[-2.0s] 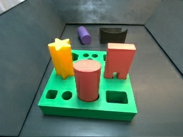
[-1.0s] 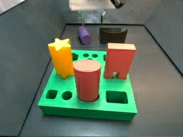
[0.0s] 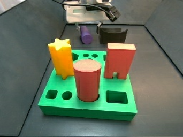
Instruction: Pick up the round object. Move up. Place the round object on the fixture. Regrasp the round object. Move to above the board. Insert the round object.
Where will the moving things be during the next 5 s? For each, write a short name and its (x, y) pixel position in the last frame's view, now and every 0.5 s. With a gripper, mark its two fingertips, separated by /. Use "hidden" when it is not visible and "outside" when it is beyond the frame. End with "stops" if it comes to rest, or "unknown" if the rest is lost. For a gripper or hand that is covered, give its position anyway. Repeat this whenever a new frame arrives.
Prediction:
purple cylinder: (86, 35) (87, 35) (86, 35) (86, 35) (86, 35) (85, 29) (85, 18) (85, 5) (87, 0) (96, 1) (104, 3)
gripper: (97, 34)/(82, 35) (95, 35)/(80, 37) (90, 37)/(83, 37) (90, 37)/(83, 37) (89, 38)/(82, 38) (89, 32)/(82, 32) (90, 22)/(82, 22) (89, 9)/(81, 9) (92, 3)/(83, 3) (101, 5)/(92, 5) (109, 5)/(100, 6)

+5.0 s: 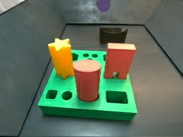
purple cylinder: (104, 3) (113, 3) (116, 2) (116, 6) (115, 12) (114, 25) (114, 27) stops
gripper: (109, 5)/(100, 6) (117, 4)/(108, 5) (121, 4)/(112, 4) (122, 4)/(112, 4) (119, 16)/(111, 16) (118, 30)/(110, 30) (118, 32)/(110, 31) (124, 28)/(107, 28) (127, 13)/(109, 13) (131, 2)/(110, 1) (131, 1)/outside

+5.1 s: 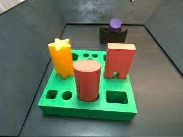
purple cylinder: (114, 27) (114, 27) (114, 27) (114, 27) (114, 27) (114, 27) (114, 27) (114, 27) (114, 27) (115, 21) (115, 17)
gripper: (131, 1)/outside (130, 1)/outside outside outside outside (125, 5)/(106, 3) (121, 20)/(104, 19) (120, 30)/(104, 29) (120, 31)/(104, 31) (117, 27)/(110, 27) (121, 14)/(113, 13)

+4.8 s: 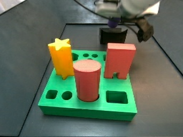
purple cylinder: (115, 17) hidden hidden hidden hidden hidden hidden hidden (88, 0) (91, 9) (92, 30)
gripper: (119, 20)/(112, 20) (122, 6)/(114, 5) outside outside outside outside outside outside outside (102, 5)/(84, 5) (99, 31)/(82, 29)

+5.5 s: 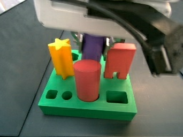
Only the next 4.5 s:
purple cylinder: (92, 51) (89, 54) (83, 56) (85, 56) (85, 58) (84, 61) hidden hidden hidden (96, 57)
green board with holes: (88, 84) (90, 84) (84, 83) (84, 83) (84, 83) (83, 84) (84, 83) (85, 83) (89, 81) (93, 79)
yellow star peg: (62, 59) (63, 59) (58, 58) (60, 57) (59, 58) (57, 58) (59, 57) (60, 57) (64, 55) (68, 54)
red oval peg: (87, 80) (89, 80) (83, 80) (83, 80) (83, 80) (82, 80) (83, 79) (83, 79) (88, 77) (93, 75)
red two-pronged block: (119, 61) (120, 60) (116, 60) (116, 60) (116, 60) (114, 60) (116, 60) (118, 61) (121, 60) (125, 59)
gripper: (100, 54)/(85, 52) (94, 57)/(80, 55) (90, 59)/(76, 56) (92, 60)/(79, 55) (91, 67)/(80, 60) (92, 70)/(82, 62) (94, 70)/(84, 62) (96, 69)/(87, 61) (97, 69)/(89, 61) (101, 68)/(94, 60)

